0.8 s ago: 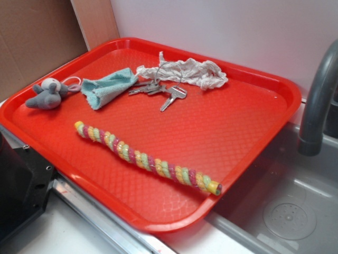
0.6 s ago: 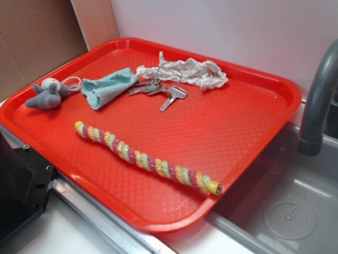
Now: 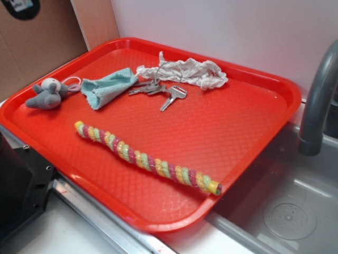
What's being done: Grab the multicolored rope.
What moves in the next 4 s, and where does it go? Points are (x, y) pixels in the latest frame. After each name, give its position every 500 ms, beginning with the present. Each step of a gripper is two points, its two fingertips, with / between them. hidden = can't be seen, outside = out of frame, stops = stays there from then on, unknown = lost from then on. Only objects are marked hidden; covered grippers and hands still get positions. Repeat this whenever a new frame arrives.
multicolored twisted rope: (144, 160) (144, 160) (144, 160) (144, 160) (143, 161) (143, 162) (140, 148) (134, 112) (108, 42)
robot's right gripper: outside/(41, 7) (101, 19)/(78, 47) (123, 56)/(94, 90) (136, 97)/(109, 131) (150, 139)/(124, 173) (151, 150)/(130, 178) (151, 153)/(141, 168) (140, 121)/(135, 136) (106, 37)/(113, 44)

